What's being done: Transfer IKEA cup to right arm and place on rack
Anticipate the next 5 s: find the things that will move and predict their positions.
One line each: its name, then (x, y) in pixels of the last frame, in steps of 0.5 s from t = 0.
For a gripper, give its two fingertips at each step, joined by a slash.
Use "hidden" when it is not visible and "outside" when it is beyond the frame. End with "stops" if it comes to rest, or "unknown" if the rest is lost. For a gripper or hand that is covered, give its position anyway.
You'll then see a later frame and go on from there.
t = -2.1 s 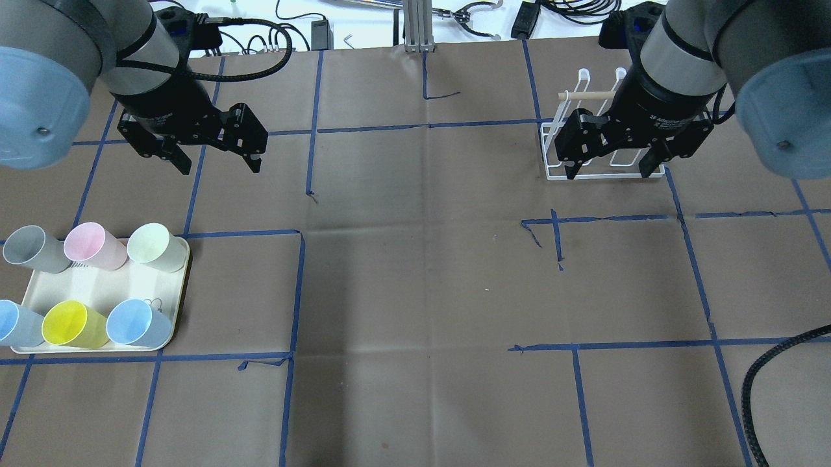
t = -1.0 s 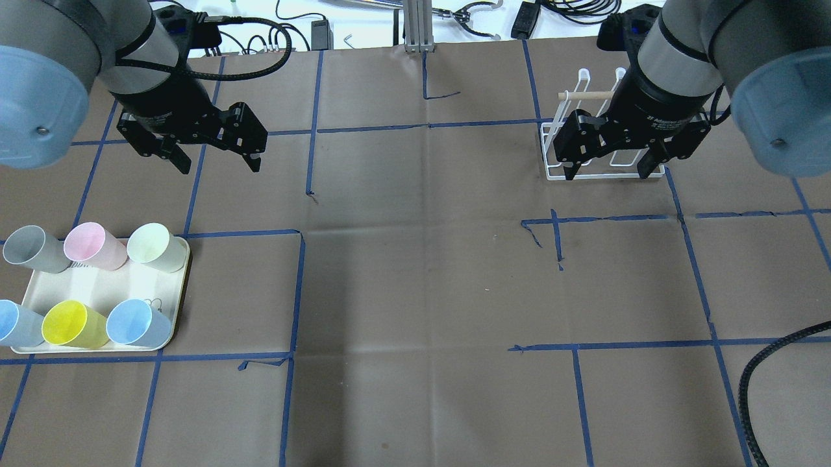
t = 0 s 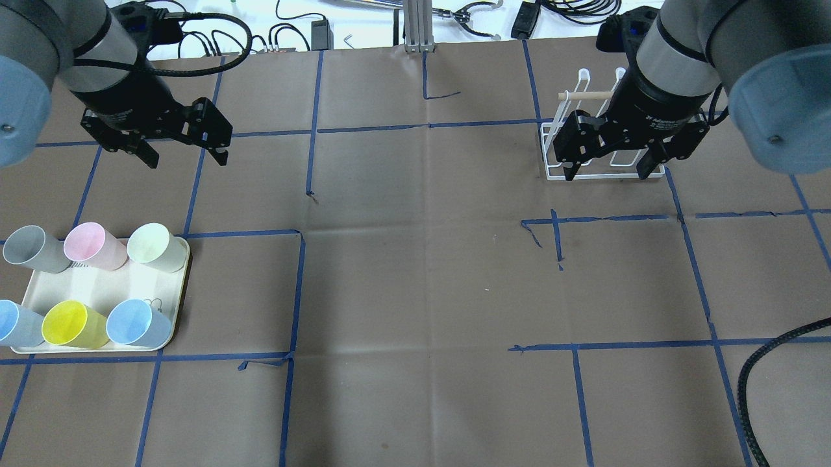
white cup: (157, 248) (157, 248) (157, 248) (157, 248) (157, 248) (157, 248) (157, 248) (154, 248) (139, 238) (106, 213) (106, 171)
robot's left gripper: (158, 164)/(222, 161) (86, 181)/(146, 179) (84, 204)/(140, 203) (118, 225)/(168, 224) (139, 242)/(186, 242) (145, 245)/(191, 245) (148, 242)/(184, 242) (165, 242)/(168, 242) (146, 226)/(147, 226) (100, 188)/(101, 188) (129, 149)/(130, 149)
robot's right gripper: (570, 175)/(636, 175) (569, 175)/(636, 175) (569, 176)/(636, 175) (569, 177)/(635, 176) (569, 177)/(635, 176) (568, 178)/(634, 177) (568, 178)/(633, 178) (568, 178)/(633, 178) (558, 163)/(623, 166) (510, 122)/(564, 146) (491, 107)/(532, 148)

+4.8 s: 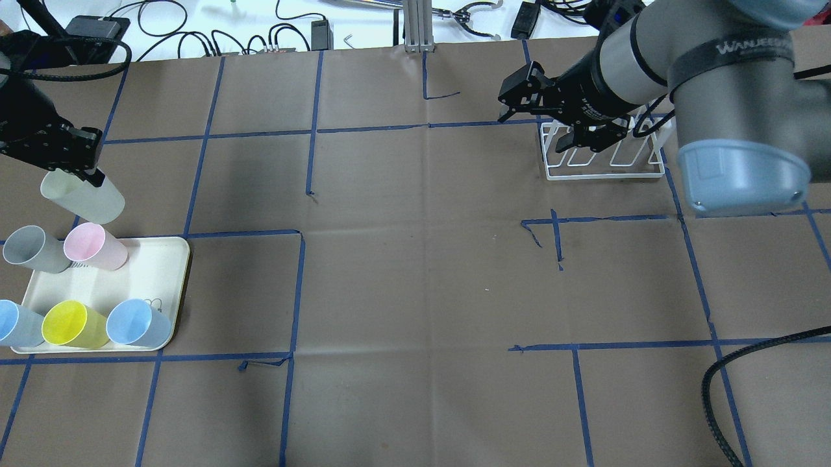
white cup: (83, 196) (143, 133) (227, 80) (310, 70) (369, 101) (396, 121) (398, 127) stops
robot's left gripper: (108, 171)/(109, 171) (164, 102)/(165, 102) (248, 53)/(249, 54) (308, 83)/(309, 84) (369, 121)/(370, 122) (395, 140)/(395, 141) stops
robot's right gripper: (496, 109)/(542, 144) (485, 112)/(517, 158) (485, 98)/(505, 151) (487, 88)/(499, 144) (488, 93)/(498, 147) (488, 86)/(494, 142) (472, 89)/(474, 147) (448, 102)/(453, 159) (427, 118)/(435, 173) (424, 115)/(431, 171) (422, 105)/(430, 161)

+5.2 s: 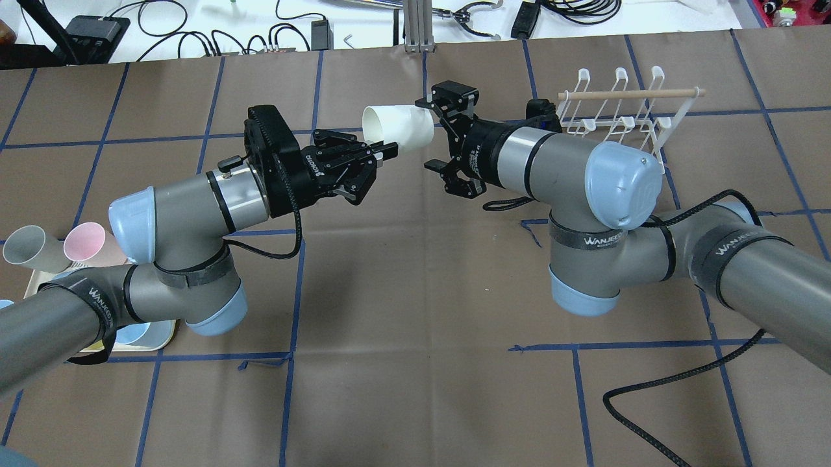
white cup: (399, 128) (399, 128) (399, 128) (399, 128) (398, 128) (395, 126) (395, 126) (395, 125) (395, 116) (457, 79) (518, 62)
robot's left gripper: (396, 145)/(397, 146) (396, 145)/(396, 146) (395, 145)/(396, 146) (395, 145)/(396, 146) (395, 145)/(396, 146) (395, 145)/(396, 145) (392, 138)/(397, 145) (369, 122)/(399, 158) (324, 105)/(357, 141) (297, 76)/(332, 106) (249, 37)/(292, 48)
robot's right gripper: (421, 103)/(429, 159) (414, 96)/(422, 152) (408, 96)/(418, 151) (403, 95)/(413, 151) (401, 96)/(410, 150) (398, 99)/(406, 140) (398, 100)/(405, 141) (398, 101)/(405, 141) (401, 85)/(408, 125) (458, 41)/(472, 77) (509, 30)/(538, 42)

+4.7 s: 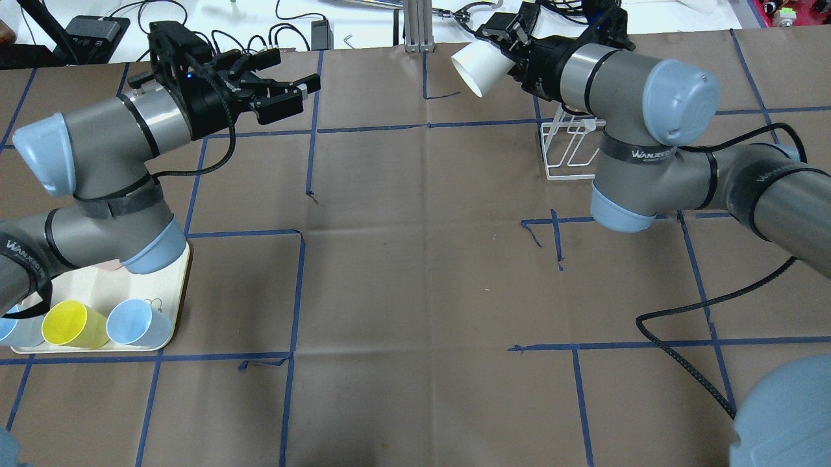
white cup: (483, 65) (535, 60) (565, 48) (581, 41) (584, 51) (582, 66) (572, 89) (575, 87) stops
robot's left gripper: (282, 57)/(319, 81) (243, 43)/(288, 47) (228, 110)/(284, 107) (195, 165)/(259, 161) (145, 211)/(210, 211) (72, 275)/(133, 276) (64, 303)/(123, 304) (95, 314)/(149, 315) (117, 325)/(168, 326) (122, 325)/(172, 326) (137, 326)/(164, 326)
robot's right gripper: (479, 33)/(498, 64) (524, 32)/(557, 36) (547, 30)/(582, 20) (562, 28)/(596, 18) (569, 36)/(603, 27) (566, 51)/(599, 42) (563, 54)/(607, 42) (561, 25)/(607, 20) (544, 7)/(582, 27) (535, 19)/(553, 70) (538, 17)/(544, 80)

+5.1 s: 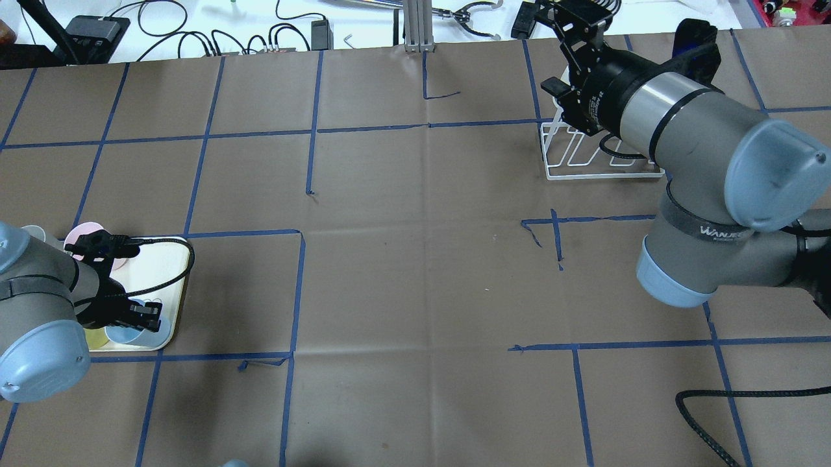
light blue cup: (138, 324) (125, 313) (91, 265) (59, 170) (139, 92) (219, 15) (273, 31) (325, 57) (364, 83) (381, 93) (389, 96)
robot's left gripper: (141, 325)/(161, 326) (131, 303)/(133, 303) (76, 240)/(77, 240) (65, 164)/(66, 164) (145, 63)/(145, 63) (228, 4)/(229, 4) (295, 35)/(295, 36) (342, 85)/(343, 86) (375, 110)/(376, 111) (382, 113)/(382, 114) (388, 117)/(388, 118)
robot's right gripper: (541, 16)/(546, 80) (543, 16)/(548, 80) (543, 17)/(548, 80) (536, 21)/(542, 84) (530, 24)/(536, 86) (526, 25)/(534, 87) (525, 29)/(532, 90) (520, 41)/(527, 101) (495, 57)/(494, 118) (466, 65)/(466, 125) (443, 77)/(444, 136)

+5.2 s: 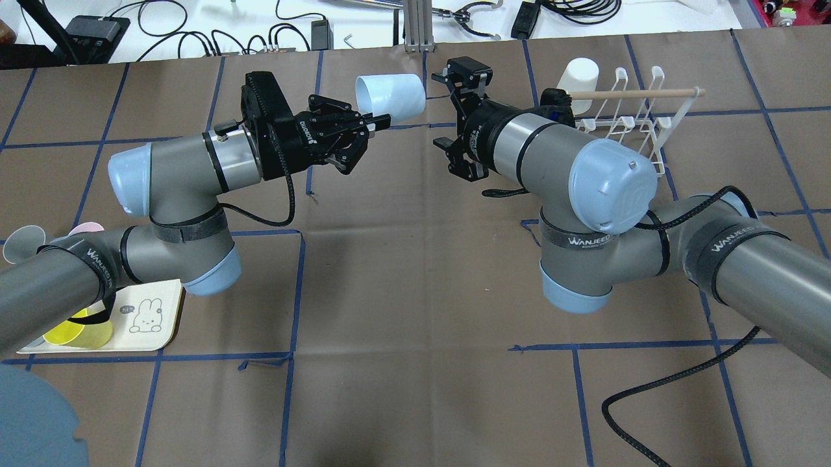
light blue cup: (391, 97) (391, 97) (391, 97) (391, 97) (390, 98) (389, 99) (388, 100) (388, 100) (394, 96) (451, 64) (508, 44)
robot's left gripper: (389, 117)/(389, 118) (389, 117)/(390, 118) (389, 117)/(390, 118) (389, 117)/(390, 117) (389, 116)/(389, 117) (388, 114)/(389, 116) (377, 102)/(393, 125) (359, 91)/(387, 129) (316, 76)/(346, 110) (261, 80)/(298, 101) (238, 87)/(280, 94)
robot's right gripper: (436, 79)/(436, 138) (417, 71)/(418, 131) (407, 64)/(408, 123) (403, 62)/(405, 120) (399, 64)/(401, 122) (393, 73)/(395, 114) (393, 73)/(395, 114) (393, 73)/(395, 114) (397, 70)/(398, 111) (453, 34)/(455, 75) (532, 7)/(554, 32)

